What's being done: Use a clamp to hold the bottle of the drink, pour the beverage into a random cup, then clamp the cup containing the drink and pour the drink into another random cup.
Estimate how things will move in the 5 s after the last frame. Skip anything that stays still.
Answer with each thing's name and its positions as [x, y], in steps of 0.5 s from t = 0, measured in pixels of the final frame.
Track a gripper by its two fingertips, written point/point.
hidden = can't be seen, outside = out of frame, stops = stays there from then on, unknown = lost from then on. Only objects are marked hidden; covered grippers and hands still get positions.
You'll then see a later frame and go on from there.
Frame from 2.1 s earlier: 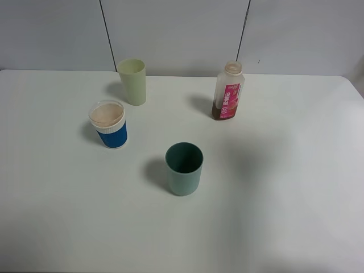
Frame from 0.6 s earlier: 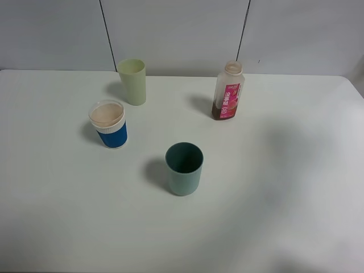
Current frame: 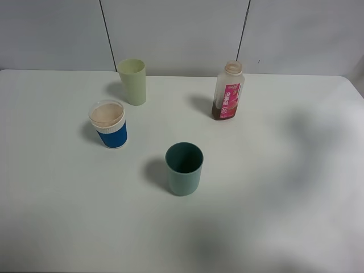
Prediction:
black robot gripper: outside outside [340, 67]/[339, 58] [293, 73]/[290, 61] [282, 78]/[278, 69] [275, 84]/[271, 75] [269, 88]/[266, 80] [265, 91]/[263, 83] [261, 95]/[261, 86] [263, 97]/[265, 88] [267, 101]/[274, 93]

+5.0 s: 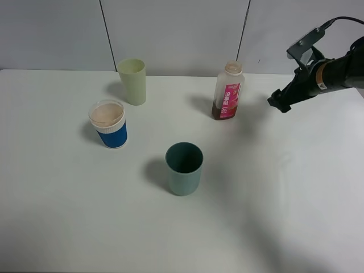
clear drink bottle with pink label: [228, 93] [228, 93] [228, 93] [228, 93] [228, 93] [228, 93] [228, 93] [227, 93] [226, 92] [223, 87] [220, 81]
black robot gripper: [268, 101]/[274, 92] [258, 107]/[270, 98] [248, 117]/[262, 95] [239, 120]/[255, 89] [233, 116]/[248, 85] [227, 117]/[241, 87] [219, 115]/[235, 87] [212, 113]/[229, 87] [205, 110]/[223, 86] [204, 101]/[221, 83] [203, 92]/[219, 79]

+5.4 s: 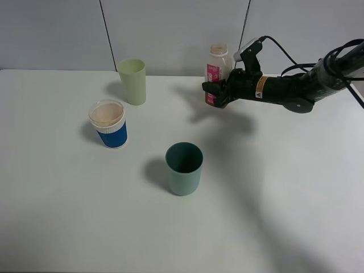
clear drink bottle with pink label: [218, 77] [212, 72] [210, 61] [206, 50] [202, 42] [194, 46] [198, 48] [211, 63] [210, 78] [210, 81] [228, 99]
black robot gripper: [202, 86]/[217, 77] [196, 80]/[212, 72] [194, 71]/[210, 63] [189, 60]/[206, 53] [186, 54]/[203, 46] [179, 59]/[196, 50] [182, 63]/[200, 53] [195, 79]/[213, 67] [197, 95]/[214, 80] [200, 97]/[216, 83] [216, 114]/[231, 99]

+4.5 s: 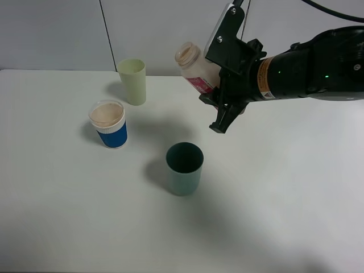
clear drink bottle with pink label: [210, 81] [228, 100] [233, 103] [233, 102] [231, 104] [229, 106] [236, 125] [238, 130] [234, 125] [222, 120] [212, 121]
black robot gripper: [200, 97]/[216, 83] [216, 114]/[232, 99] [222, 118]/[235, 101] [225, 118]/[235, 99] [223, 121]/[233, 99] [222, 124]/[230, 100] [232, 141]/[236, 115] [236, 145]/[238, 119] [232, 141]/[233, 115] [222, 136]/[221, 110] [214, 136]/[210, 111]

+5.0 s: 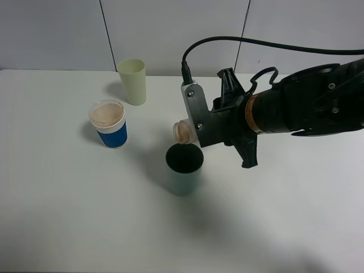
black robot gripper: [214, 136]/[210, 111] [211, 134]/[206, 109] [213, 134]/[207, 109] [214, 133]/[207, 108] [215, 133]/[208, 108] [216, 132]/[208, 107] [215, 133]/[206, 109] [217, 133]/[206, 108] [218, 132]/[206, 108] stops

